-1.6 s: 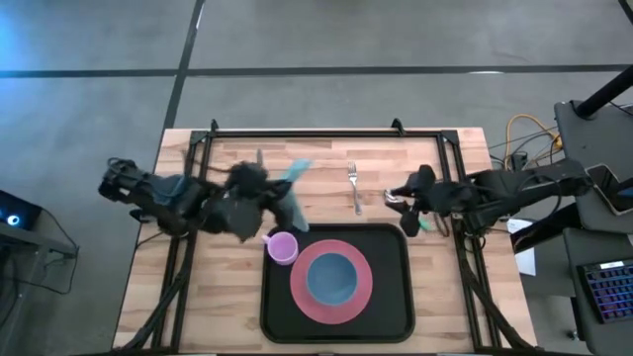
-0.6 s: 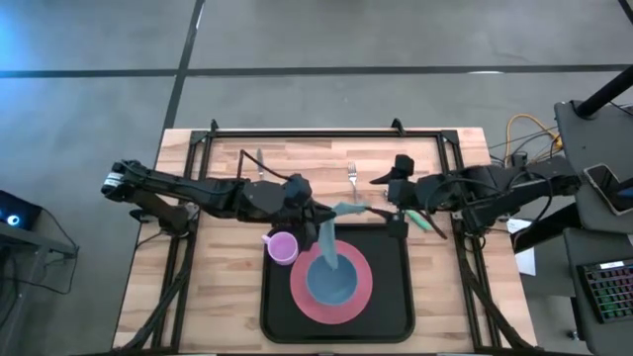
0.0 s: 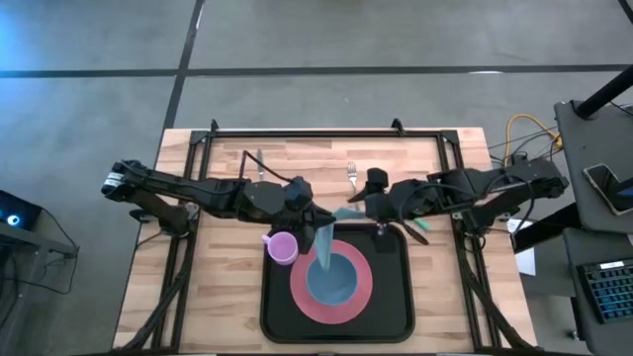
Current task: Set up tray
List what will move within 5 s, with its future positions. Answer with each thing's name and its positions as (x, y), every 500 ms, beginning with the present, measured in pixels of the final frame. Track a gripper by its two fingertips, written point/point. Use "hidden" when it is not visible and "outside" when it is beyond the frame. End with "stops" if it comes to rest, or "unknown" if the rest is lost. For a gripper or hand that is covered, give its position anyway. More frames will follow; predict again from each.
teal cloth napkin: (328, 233) (329, 236) (329, 238) (334, 240) (357, 241) (380, 243) (414, 306) (400, 290) (390, 279) stops
robot's left gripper: (336, 216)/(336, 216) (338, 220)/(338, 220) (339, 221)/(339, 221) (339, 221)/(339, 221) (338, 215)/(339, 218) (337, 216)/(339, 219) (334, 220)/(335, 223) (332, 227)/(333, 230) stops
robot's right gripper: (351, 229)/(348, 204) (348, 227)/(345, 205) (350, 224)/(348, 209) (352, 218)/(351, 213) (358, 214)/(358, 213) (391, 225)/(391, 225) (424, 287)/(424, 287) (414, 291)/(414, 290) (403, 271)/(403, 271) (396, 240)/(399, 232) (387, 254)/(386, 239)

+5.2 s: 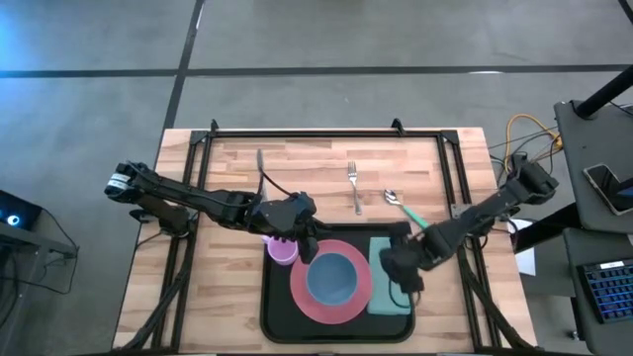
teal cloth napkin: (389, 276) (389, 276) (389, 277) (391, 282) (393, 287) stops
robot's left gripper: (331, 228)/(332, 231) (330, 228)/(332, 232) (329, 229)/(331, 233) (328, 230)/(329, 233) (327, 225)/(329, 228) (317, 200)/(320, 202) (310, 200)/(313, 202) (289, 189)/(292, 191) (284, 168)/(286, 171) (280, 156)/(282, 159) (283, 160)/(285, 162)
robot's right gripper: (394, 269)/(391, 254) (391, 296)/(390, 291) (386, 299)/(386, 299) (393, 312)/(393, 312) (388, 303)/(388, 303) (388, 261)/(388, 261) (365, 201)/(367, 200) (352, 192)/(359, 189) stops

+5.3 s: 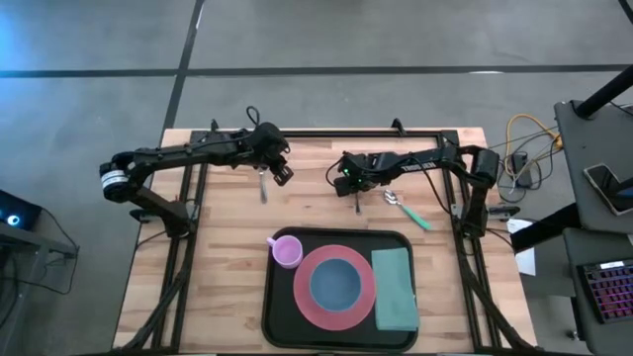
metal fork: (354, 188) (358, 188) (371, 185) (395, 249) (390, 267) (386, 283) (387, 290) stops
robot's left gripper: (285, 158)/(287, 161) (285, 157)/(288, 160) (287, 165)/(289, 167) (296, 190)/(299, 191) (298, 210)/(300, 212) (294, 211)/(296, 213) (279, 203)/(281, 206) (263, 197)/(266, 199) (258, 195)/(261, 196) (246, 183)/(256, 182) (254, 182)/(265, 180)
robot's right gripper: (353, 187)/(358, 185) (359, 186)/(359, 186) (366, 185)/(367, 185) (391, 235)/(391, 235) (387, 272)/(387, 272) (384, 284)/(385, 285) (381, 285)/(389, 285) (381, 259)/(393, 259) (367, 234)/(378, 231) (358, 218)/(369, 214) (359, 219)/(370, 216)

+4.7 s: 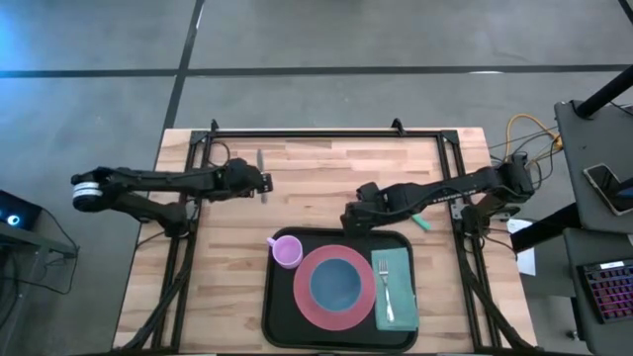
metal knife: (261, 176) (261, 176) (261, 176) (261, 176) (270, 173) (286, 168) (302, 163) (335, 159) (341, 165) (340, 169) (342, 174)
robot's left gripper: (254, 184)/(265, 182) (254, 183)/(266, 183) (257, 185)/(265, 186) (257, 185)/(261, 185) (257, 187)/(261, 188) (267, 185)/(269, 186) (293, 174)/(294, 174) (328, 171)/(329, 171) (332, 177)/(333, 177) (332, 183)/(333, 184) (332, 185)/(333, 186)
robot's right gripper: (358, 218)/(369, 214) (359, 221)/(370, 218) (362, 222)/(374, 220) (362, 221)/(374, 218) (364, 217)/(375, 214) (380, 204)/(389, 202) (395, 194)/(402, 194) (368, 188)/(371, 188) (349, 185)/(357, 185) (331, 177)/(342, 178) (337, 178)/(346, 180)

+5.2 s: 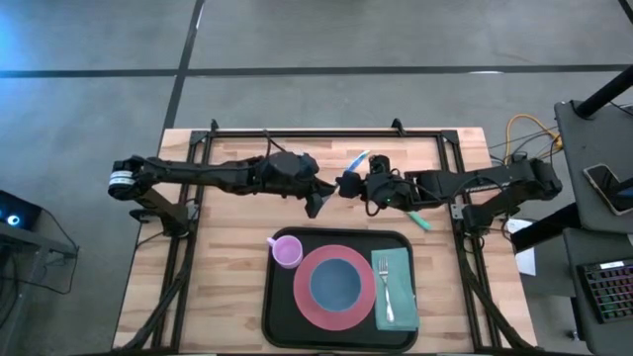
metal knife: (343, 176) (343, 176) (347, 179) (342, 183) (327, 181) (328, 180) (331, 178) (332, 179) (340, 183) (347, 189) (347, 189)
robot's left gripper: (333, 187)/(334, 188) (334, 185)/(335, 186) (334, 184)/(335, 185) (335, 187)/(335, 187) (317, 187)/(319, 191) (315, 184)/(320, 193) (311, 181)/(317, 190) (312, 187)/(313, 190) (318, 188)/(319, 190) (321, 190)/(321, 190) (329, 192)/(332, 196)
robot's right gripper: (337, 179)/(346, 180) (338, 180)/(345, 181) (341, 178)/(344, 179) (346, 177)/(346, 177) (353, 186)/(355, 186) (357, 197)/(368, 197) stops

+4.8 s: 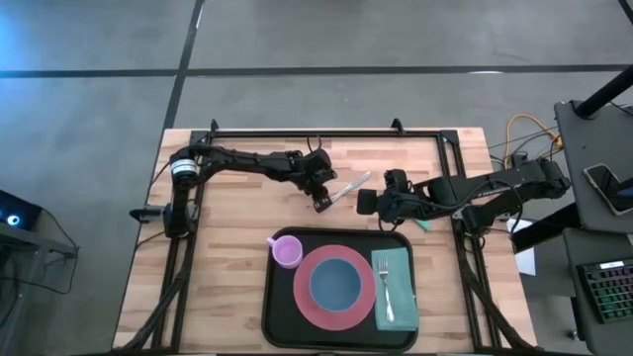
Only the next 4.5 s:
robot's left gripper: (327, 194)/(328, 196) (329, 195)/(333, 202) (330, 200)/(332, 204) (325, 202)/(327, 205) (326, 204)/(327, 207) (325, 210)/(326, 213) stops
robot's right gripper: (360, 199)/(370, 200) (360, 199)/(370, 200) (360, 199)/(370, 199) (362, 199)/(372, 199) (354, 208)/(363, 204) (363, 209)/(366, 199) (350, 203)/(350, 193) stops

